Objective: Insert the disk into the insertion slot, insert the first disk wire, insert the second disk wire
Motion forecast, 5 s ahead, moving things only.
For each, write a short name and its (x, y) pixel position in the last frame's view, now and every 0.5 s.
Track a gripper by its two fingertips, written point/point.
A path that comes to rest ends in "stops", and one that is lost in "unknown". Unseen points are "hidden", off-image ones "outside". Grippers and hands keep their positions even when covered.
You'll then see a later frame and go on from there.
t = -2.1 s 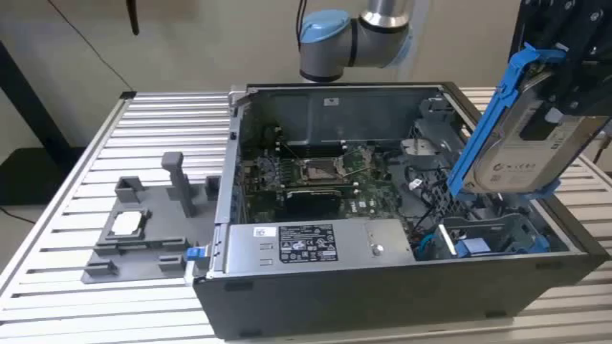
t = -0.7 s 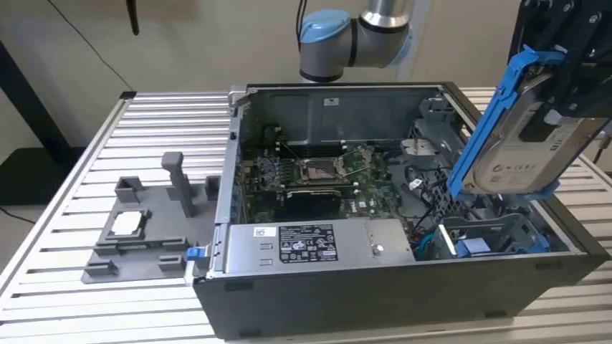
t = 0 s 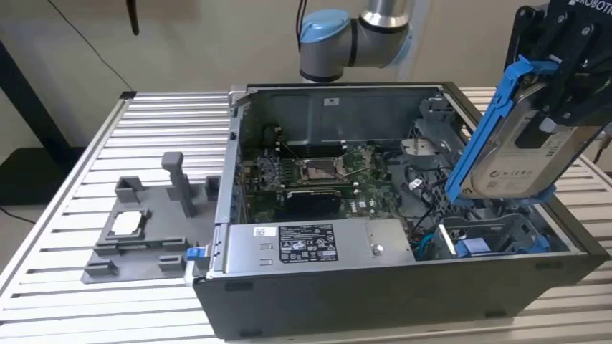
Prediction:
hard disk in blue caddy: (526, 139) (523, 142) (523, 147) (524, 152) (523, 159) (522, 163) (520, 168) (518, 173) (516, 178) (514, 183) (511, 188)
gripper: (512, 130)/(526, 145) (510, 133)/(524, 148) (511, 137)/(524, 152) (513, 142)/(526, 157) (510, 148)/(523, 164) (510, 153)/(522, 168) (507, 158)/(520, 173) (507, 162)/(519, 178) (505, 168)/(517, 184) (503, 172)/(515, 188) (502, 176)/(513, 192)

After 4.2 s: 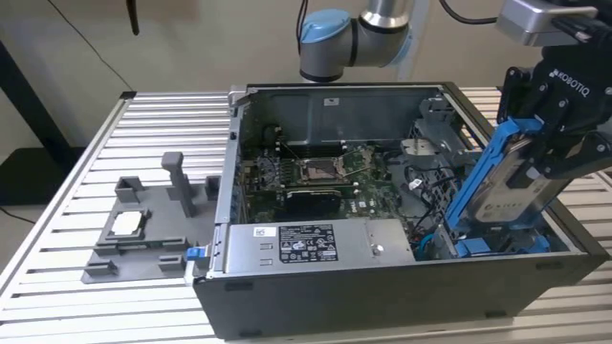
hard disk in blue caddy: (515, 181) (513, 185) (510, 189) (507, 194) (504, 198) (502, 202) (499, 207) (489, 228) (472, 259) stops
gripper: (505, 170)/(516, 185) (503, 174)/(514, 189) (501, 178)/(513, 193) (499, 183)/(510, 198) (495, 188)/(506, 203) (492, 193)/(502, 209) (488, 198)/(498, 213) (486, 200)/(496, 215) (485, 197)/(498, 218) (488, 195)/(502, 215) (494, 187)/(508, 208)

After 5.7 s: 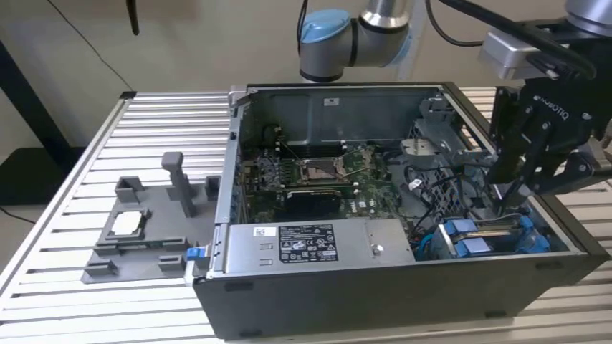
gripper: (497, 182)/(512, 203) (496, 174)/(509, 194) (499, 167)/(512, 187) (508, 164)/(522, 185) (509, 163)/(525, 183) (507, 162)/(524, 181) (506, 161)/(524, 180) (511, 168)/(518, 175) (512, 169)/(517, 174) (513, 172)/(519, 178) (515, 179)/(521, 184)

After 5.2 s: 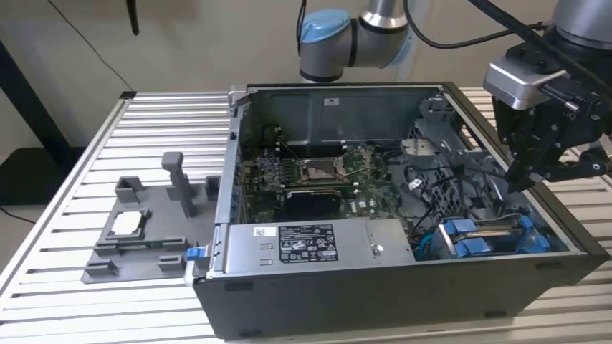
gripper: (516, 181)/(522, 186) (513, 184)/(519, 190) (510, 187)/(516, 193) (510, 189)/(515, 195) (510, 191)/(515, 197) (507, 195)/(512, 201) (505, 198)/(510, 204) (504, 198)/(508, 204) (506, 198)/(510, 204) (506, 201)/(510, 207) (508, 203)/(512, 209)

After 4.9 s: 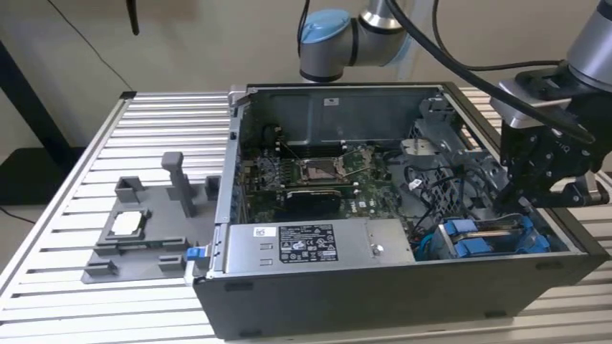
gripper: (508, 203)/(512, 209) (507, 205)/(511, 211) (509, 207)/(513, 213) (509, 210)/(513, 216) (509, 210)/(513, 217) (509, 211)/(512, 217) (508, 212)/(512, 218) (507, 213)/(511, 219) (506, 214)/(510, 220) stops

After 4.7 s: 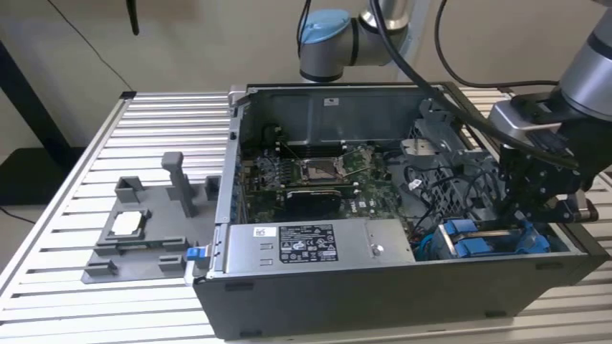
gripper: (505, 217)/(509, 223) (503, 216)/(509, 225) (505, 212)/(512, 223) (508, 208)/(515, 219) (512, 202)/(520, 213) (517, 195)/(525, 206) (521, 188)/(529, 200) (524, 184)/(532, 196) (524, 184)/(532, 195) (519, 177)/(527, 188) (511, 168)/(519, 179)

